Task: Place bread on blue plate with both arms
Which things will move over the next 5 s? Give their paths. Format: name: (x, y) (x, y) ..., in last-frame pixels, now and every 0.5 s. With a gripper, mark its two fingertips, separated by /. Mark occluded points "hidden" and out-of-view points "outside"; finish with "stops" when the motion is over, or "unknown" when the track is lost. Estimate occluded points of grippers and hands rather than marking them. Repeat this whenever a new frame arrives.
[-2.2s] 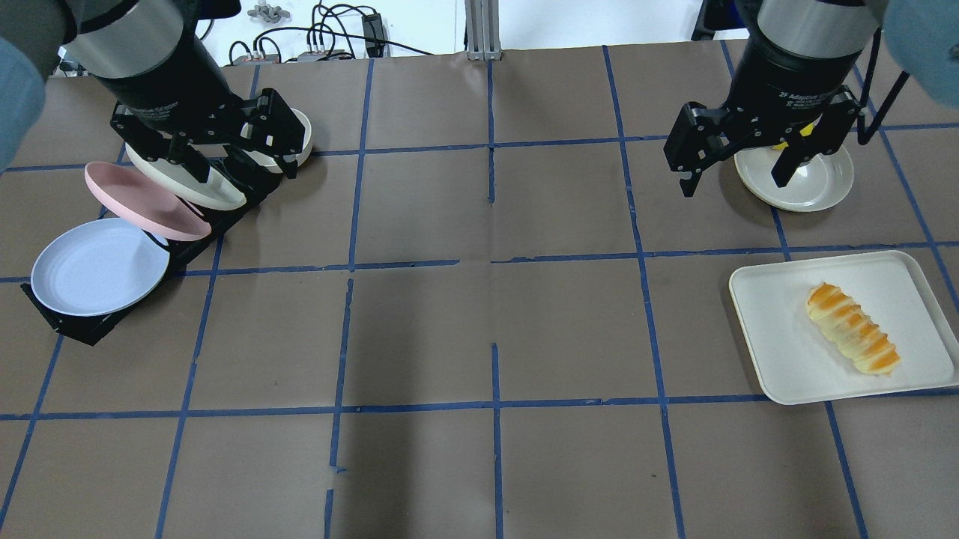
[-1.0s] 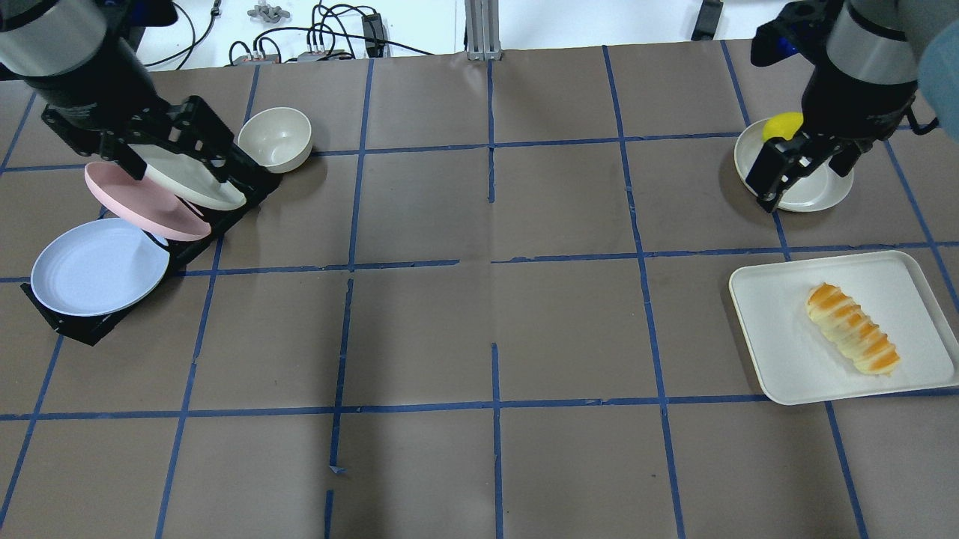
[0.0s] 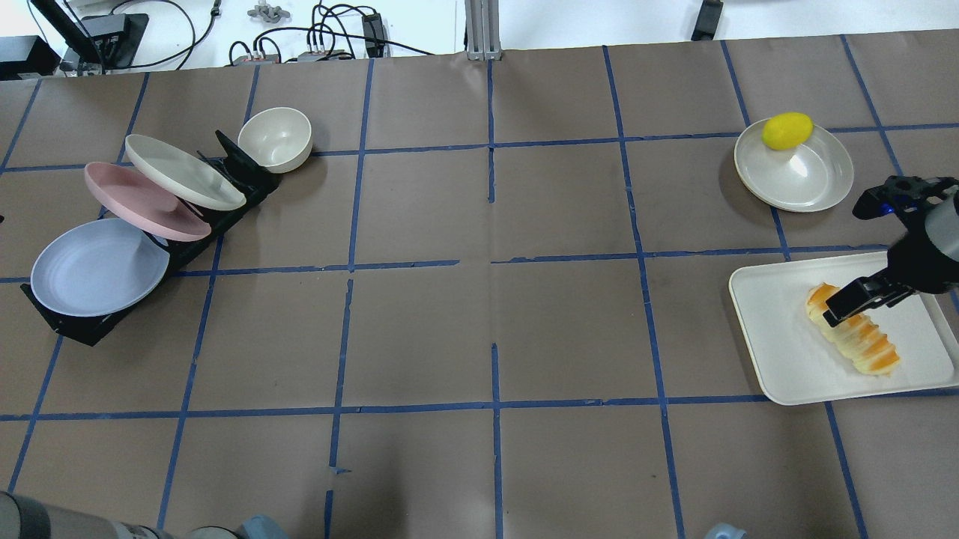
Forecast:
blue plate: (99, 266) (99, 266) (99, 266) (99, 266) (98, 267) (83, 268) (44, 263) (17, 256) (147, 220) (285, 200) (414, 212)
striped bread roll: (853, 328) (853, 328) (853, 328) (851, 328) (849, 328) (865, 306) (897, 256) (917, 207) (792, 178) (703, 159) (692, 168)
robot's left gripper: outside outside (34, 252)/(58, 253) (56, 255)/(71, 256) (59, 253)/(64, 253) (53, 249)/(54, 249) (13, 243)/(14, 244) outside (52, 180)/(54, 180) (229, 181)/(231, 181) (376, 192)/(379, 192)
robot's right gripper: (831, 316)/(884, 299) (833, 336)/(884, 321) (842, 337)/(892, 323) (834, 338)/(881, 324) (835, 342)/(857, 336) (869, 317)/(877, 315) (928, 259)/(936, 257) (914, 218)/(924, 216) (769, 179)/(779, 179) (695, 162)/(705, 162) (687, 179)/(697, 179)

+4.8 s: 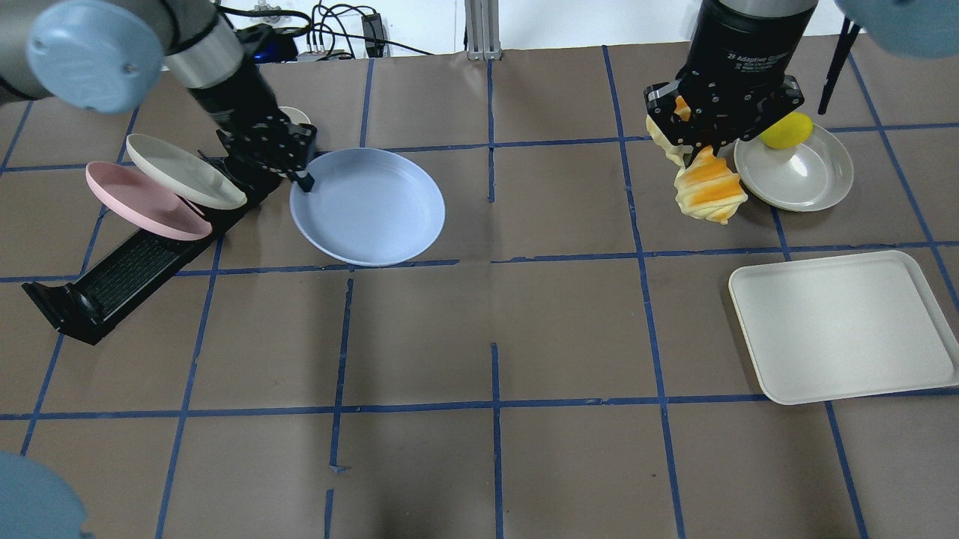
blue plate: (367, 207) (466, 217) (488, 229) (482, 237) stops
striped bread roll: (695, 160) (687, 177) (656, 177) (587, 184) (520, 206) (481, 230) (471, 243) (470, 241) (472, 237) (485, 235) (489, 235)
robot's left gripper: (309, 186)/(312, 186) (416, 201)/(419, 201) (432, 214)/(435, 214) (418, 197)/(431, 195) (321, 160)/(380, 158) (262, 161)/(330, 165) (248, 196)/(319, 203) (248, 184)/(320, 186) (237, 174)/(312, 174) stops
robot's right gripper: (690, 168)/(701, 167) (683, 185)/(693, 184) (651, 177)/(661, 176) (586, 181)/(594, 180) (521, 201)/(528, 200) (477, 233)/(483, 231) (474, 246)/(480, 243) (472, 245)/(478, 241) (476, 243)/(480, 239) (466, 254)/(496, 228) (466, 237)/(506, 202)

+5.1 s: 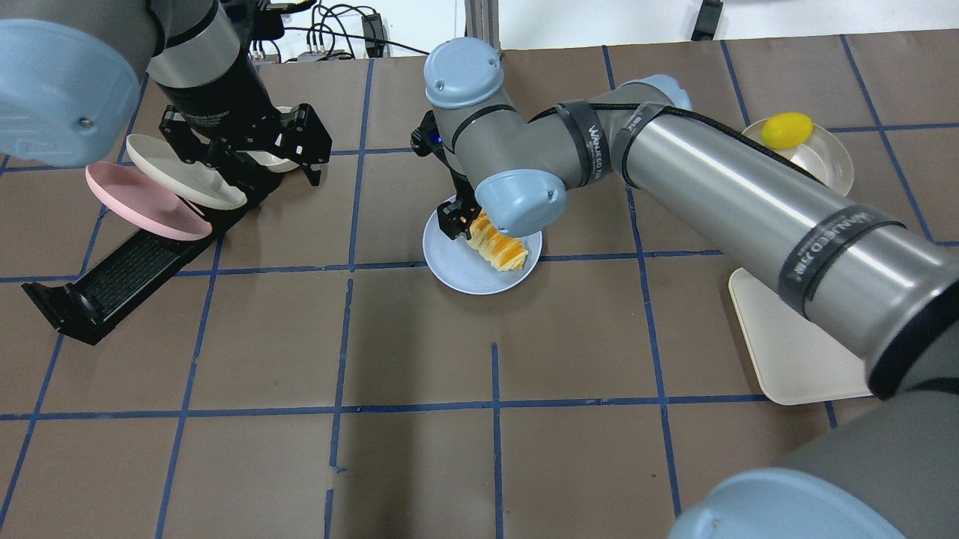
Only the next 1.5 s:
robot's right gripper: (470, 232)/(511, 197) (558, 159)/(616, 136) (670, 137)/(743, 119) (703, 197)/(785, 180)

